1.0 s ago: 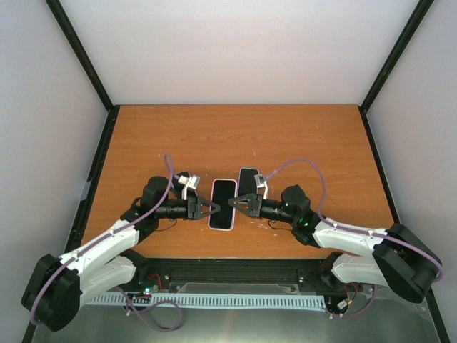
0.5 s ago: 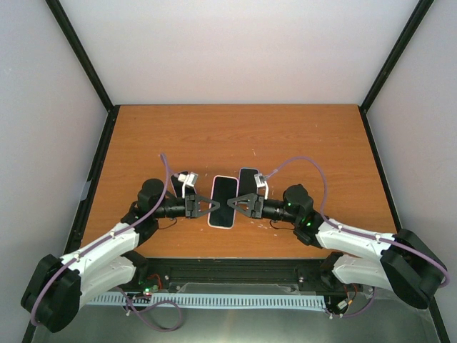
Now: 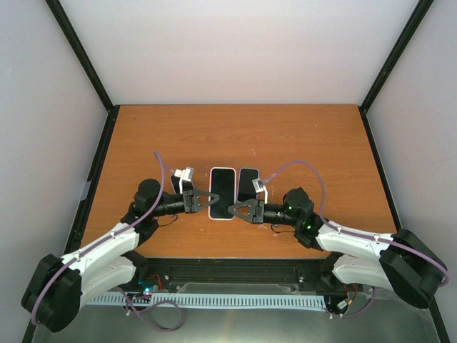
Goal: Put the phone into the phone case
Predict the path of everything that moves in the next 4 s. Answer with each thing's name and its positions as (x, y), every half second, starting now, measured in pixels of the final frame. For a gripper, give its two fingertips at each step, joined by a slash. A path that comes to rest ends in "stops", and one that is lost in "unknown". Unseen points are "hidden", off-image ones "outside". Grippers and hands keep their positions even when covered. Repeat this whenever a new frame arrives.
phone in pink case: (222, 194) (224, 195) (224, 204) (224, 209) (222, 212) (215, 214) stops
robot's left gripper: (218, 197)/(219, 197) (220, 198)/(221, 198) (219, 206)/(219, 206) (219, 210)/(219, 210) (207, 193)/(217, 196) (185, 186)/(203, 188) (184, 186)/(202, 188) (181, 186)/(200, 186) (174, 173)/(193, 171)
robot's right gripper: (228, 209)/(230, 210) (232, 212)/(233, 212) (236, 198)/(240, 199) (235, 196)/(236, 196) (235, 203)/(236, 203) (221, 205)/(223, 205) (220, 199)/(224, 201) (224, 188)/(243, 189) (263, 176)/(286, 177)

